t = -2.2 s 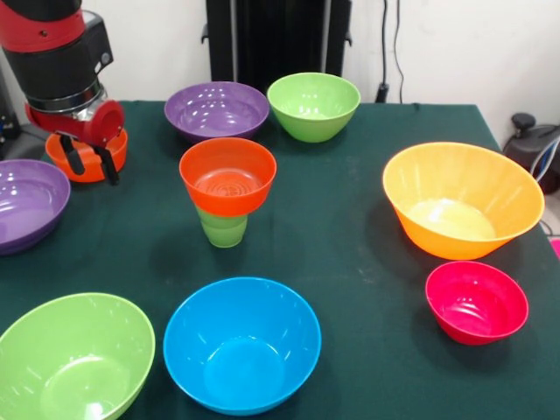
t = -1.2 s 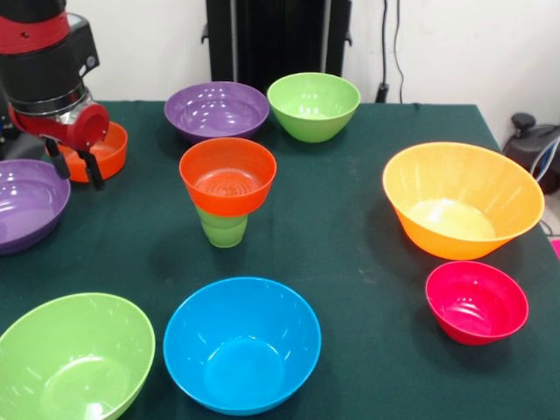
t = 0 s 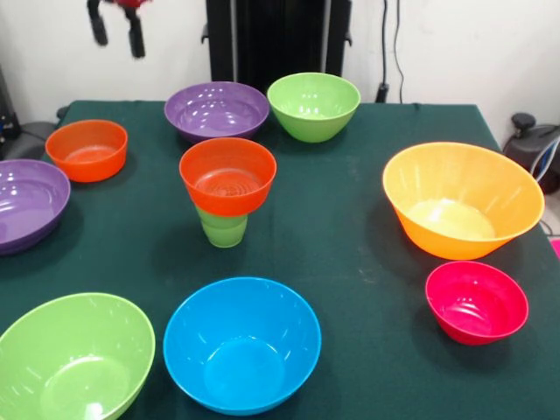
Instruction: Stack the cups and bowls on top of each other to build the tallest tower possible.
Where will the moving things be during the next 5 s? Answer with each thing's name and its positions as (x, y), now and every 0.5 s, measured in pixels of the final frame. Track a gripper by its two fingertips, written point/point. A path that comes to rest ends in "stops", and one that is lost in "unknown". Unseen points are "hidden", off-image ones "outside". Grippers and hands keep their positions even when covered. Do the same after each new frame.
gripper: (134, 62)/(108, 52) (161, 18)/(135, 7) (197, 26)/(173, 15) (216, 35)/(194, 24) (226, 30)/(207, 16) (261, 28)/(245, 15) (279, 41)/(265, 28) (302, 59)/(288, 48) (317, 79)/(302, 68) (310, 96)/(295, 85) (299, 83)/(282, 74)

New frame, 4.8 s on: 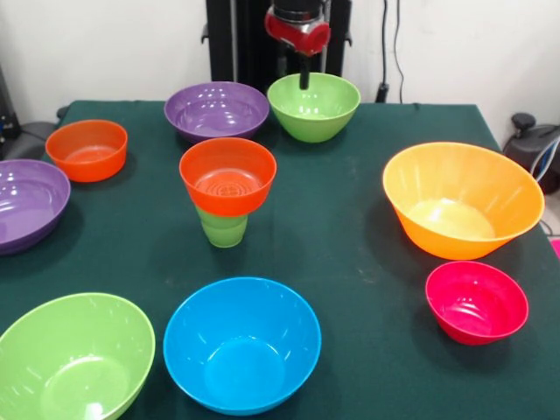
gripper: (302, 87)/(286, 78) (304, 80)/(285, 73) (316, 84)/(295, 79) (309, 75)/(288, 69) (265, 58)/(248, 50) (242, 61)/(227, 54) (259, 53)/(242, 46) (282, 23)/(265, 16) (289, 25)/(271, 18) (304, 39)/(285, 33) (301, 59)/(283, 53)

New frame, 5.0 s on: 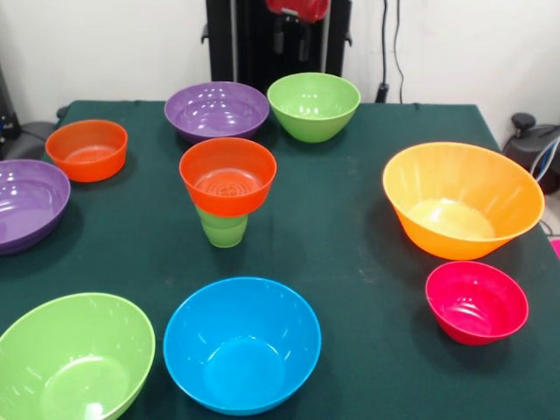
small green bowl: (313, 105) (313, 104) (314, 100) (312, 96) (310, 95) (309, 97) (306, 100) (304, 102) (320, 83) (333, 78) (343, 76)
gripper: (301, 58)/(283, 52) (293, 75)/(275, 69) (288, 87)/(270, 81) (285, 95)/(268, 89) (277, 94)/(268, 91) (272, 91)/(270, 90) (267, 91)/(266, 91) (274, 80)/(274, 80) (285, 65)/(285, 65) (294, 61)/(294, 61) (304, 60)/(304, 60)

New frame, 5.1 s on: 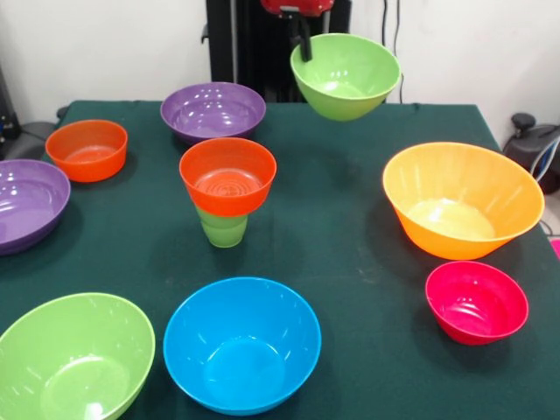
small green bowl: (345, 75) (329, 56) (284, 39) (252, 40) (253, 47) (248, 51) (238, 57) (241, 77) (254, 105) (259, 120) (241, 114)
gripper: (304, 59)/(304, 59) (292, 41)/(292, 41) (245, 13)/(245, 13) (211, 12)/(211, 12) (208, 21)/(208, 21) (201, 25)/(201, 25) (191, 30)/(191, 30) (190, 46)/(190, 46) (206, 89)/(206, 89) (213, 103)/(213, 103) (194, 96)/(194, 96)

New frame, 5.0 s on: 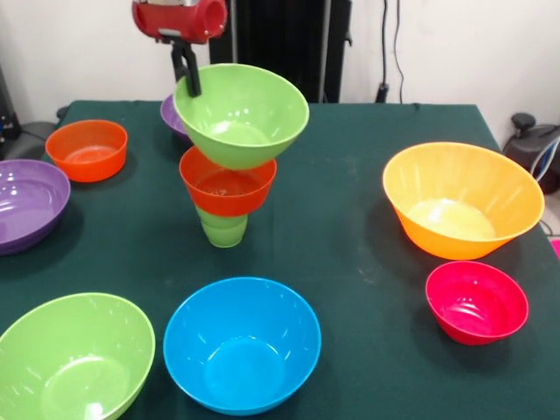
small green bowl: (241, 114) (206, 90) (207, 89) (207, 89) (213, 89) (234, 92) (242, 93) (239, 93) (229, 92) (221, 92) (222, 95)
gripper: (192, 95)/(192, 95) (159, 67)/(159, 67) (160, 66)/(160, 66) (161, 66)/(161, 66) (165, 66)/(165, 66) (184, 69)/(184, 69) (192, 70)/(192, 70) (189, 70)/(189, 70) (180, 69)/(180, 69) (169, 68)/(169, 68) (173, 72)/(173, 72)

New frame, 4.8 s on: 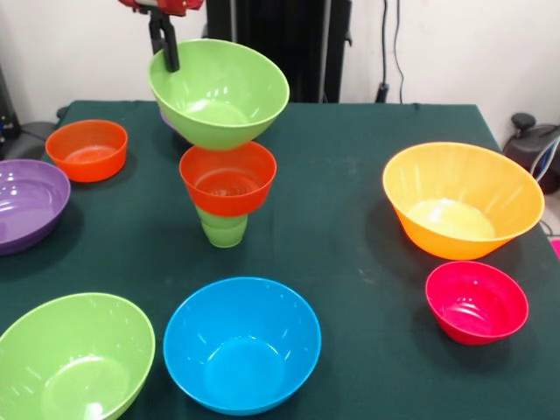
small green bowl: (219, 93) (230, 99) (235, 102) (230, 104) (220, 110) (219, 115) (224, 117) (226, 118) (227, 123) (231, 129) (230, 133)
gripper: (170, 69)/(170, 69) (182, 77)/(182, 77) (188, 81)/(188, 81) (182, 82)/(182, 82) (165, 85)/(165, 85) (170, 94)/(170, 94) (176, 96)/(176, 96) (177, 96)/(177, 96) (180, 102)/(180, 102) (185, 109)/(185, 109) (185, 115)/(185, 115)

